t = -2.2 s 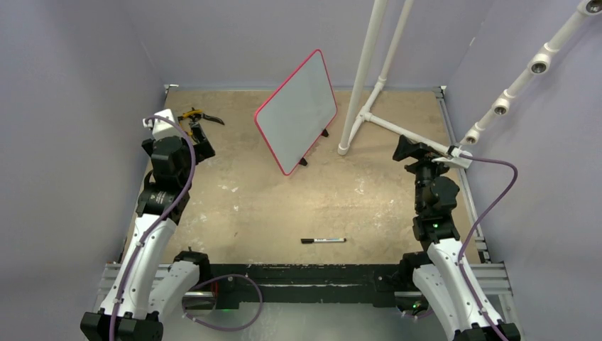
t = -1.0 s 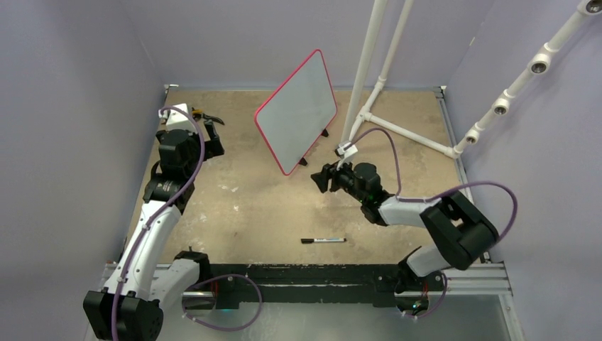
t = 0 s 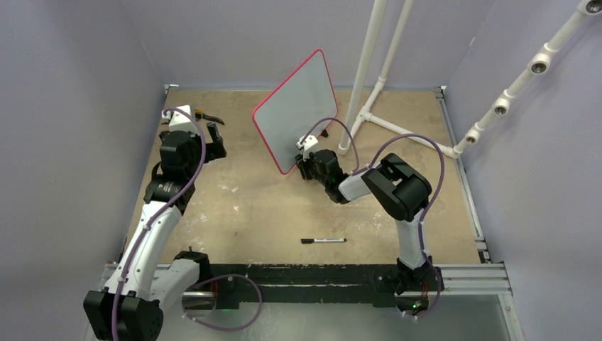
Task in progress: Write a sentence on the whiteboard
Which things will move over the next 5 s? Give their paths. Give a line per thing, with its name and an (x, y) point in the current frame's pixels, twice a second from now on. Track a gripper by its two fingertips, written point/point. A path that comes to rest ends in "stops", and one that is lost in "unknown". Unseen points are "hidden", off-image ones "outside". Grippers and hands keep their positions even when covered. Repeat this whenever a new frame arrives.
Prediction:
red-framed whiteboard: (296, 112) (292, 114) (291, 115) (284, 125) (271, 142) stops
white marker pen: (325, 240) (325, 240) (325, 240) (325, 240) (325, 240) (325, 240) (325, 240) hidden hidden hidden (317, 214)
robot's left gripper: (190, 143)/(221, 138) (191, 143)/(221, 138) (190, 143)/(220, 138) (183, 143)/(213, 136) (179, 143)/(210, 135) (175, 125)/(206, 121) (278, 131)/(300, 149) (316, 226)/(323, 245) (309, 234)/(314, 248) (313, 240)/(314, 242) (307, 227)/(308, 229)
robot's right gripper: (296, 163)/(302, 159) (286, 167)/(291, 163) (284, 163)/(286, 162) (283, 175)/(284, 174) (272, 194)/(273, 192) (272, 203)/(287, 189) (317, 169)/(339, 162) (347, 158)/(370, 157) (357, 154)/(379, 153) (357, 156)/(379, 155) (344, 175)/(362, 176)

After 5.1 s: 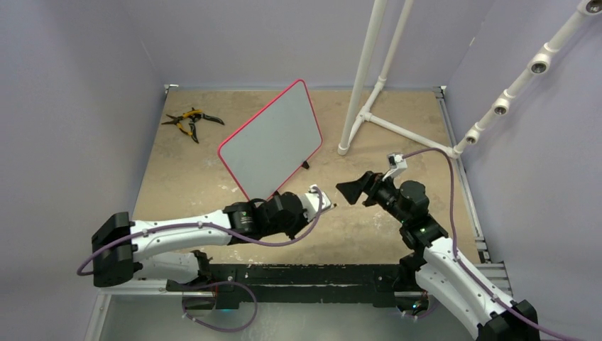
white marker pen: (317, 214) (316, 202) (319, 204) (319, 202) (319, 201) (323, 199) (330, 195) (333, 192) (335, 196) (334, 201) (331, 201)
robot's left gripper: (307, 219)/(308, 221) (308, 207)/(309, 209) (310, 211)/(311, 213) (307, 205)/(313, 217) (310, 214)/(311, 217) (318, 206)/(319, 210) (308, 208)/(309, 210) (302, 197)/(311, 215) (319, 210)/(325, 230) (327, 210)/(330, 223) (324, 215)/(325, 217)
robot's right gripper: (337, 185)/(354, 182) (326, 208)/(333, 200) (311, 211)/(314, 203) (311, 204)/(312, 203) (313, 203)/(314, 202) (328, 196)/(328, 195) (334, 188)/(334, 187) (333, 190)/(334, 189) (333, 197)/(333, 196) (330, 201)/(330, 200) (329, 207)/(328, 200)

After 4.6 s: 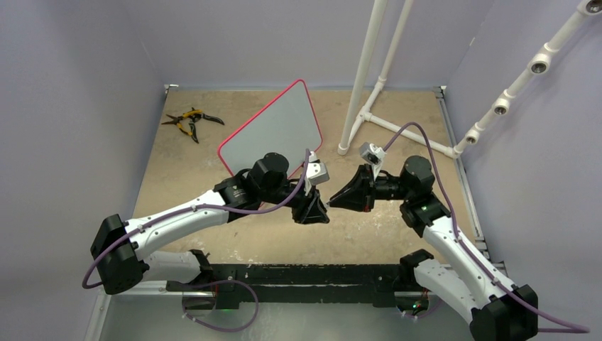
white marker pen: (333, 202) (331, 200) (332, 196) (335, 192) (348, 166) (365, 152) (370, 158) (366, 161) (344, 161) (322, 161) (286, 158)
black marker cap: (322, 209) (317, 211) (318, 207) (319, 203) hidden hidden hidden hidden hidden (349, 222) (349, 222)
robot's left gripper: (328, 212)/(329, 219) (323, 215)/(324, 217) (326, 210)/(326, 213) (326, 210)/(327, 212) (312, 226)/(312, 228) (312, 215)/(313, 217) (327, 205)/(329, 206) (328, 189)/(341, 197) (295, 131)/(313, 139) (229, 110)/(248, 112) (228, 130)/(246, 133)
robot's right gripper: (330, 202)/(330, 201) (329, 207)/(328, 200) (332, 199)/(330, 187) (329, 186)/(329, 185) (352, 157)/(352, 156) (370, 138)/(371, 138) (372, 154)/(373, 153) (372, 156)/(373, 156) (361, 160)/(361, 160) (326, 162)/(327, 161) (286, 152)/(286, 151)

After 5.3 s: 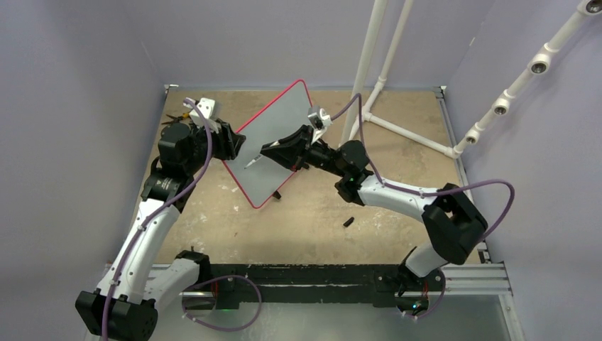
white marker pen: (262, 155) (252, 152) (249, 146) (247, 142) (247, 143) (248, 146) (249, 148) (247, 142) (248, 143) stops
robot's right gripper: (261, 149)/(261, 148) (253, 144)/(253, 143) (250, 138)/(250, 137) (247, 135)/(247, 134) (248, 135)/(248, 134) (250, 141)/(250, 140) (250, 140)/(251, 139) (248, 134)/(248, 133) (247, 135)/(247, 134) (252, 136)/(253, 135) (253, 137)/(254, 136)

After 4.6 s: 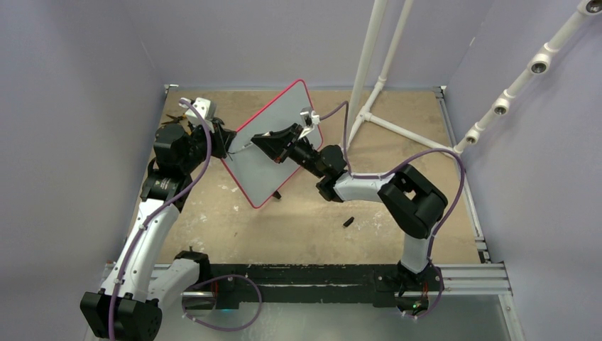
robot's right gripper: (253, 136)/(254, 136) (253, 137)/(253, 137) (249, 143)/(250, 143) (249, 146)/(249, 145) (251, 143)/(252, 142) (253, 138)/(254, 138) (256, 139)/(256, 139) (265, 143)/(265, 142) (261, 146)/(261, 146) (256, 138)/(257, 137) (253, 136)/(253, 135)

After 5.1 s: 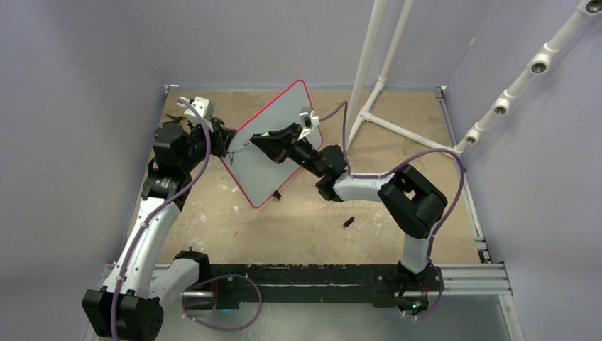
white marker pen: (250, 144) (252, 143) (254, 143) (257, 147) (254, 142) (255, 140) (257, 139) (261, 138) (262, 139) (262, 138) (263, 135)
robot's right gripper: (252, 136)/(252, 136) (253, 134)/(254, 133) (257, 137)/(257, 137) (258, 140)/(259, 139) (257, 135)/(257, 135) (258, 133)/(258, 132) (259, 131)/(260, 131) (264, 132)/(264, 132) (264, 133)/(264, 132) (265, 131)/(266, 130) (265, 126)/(265, 126)

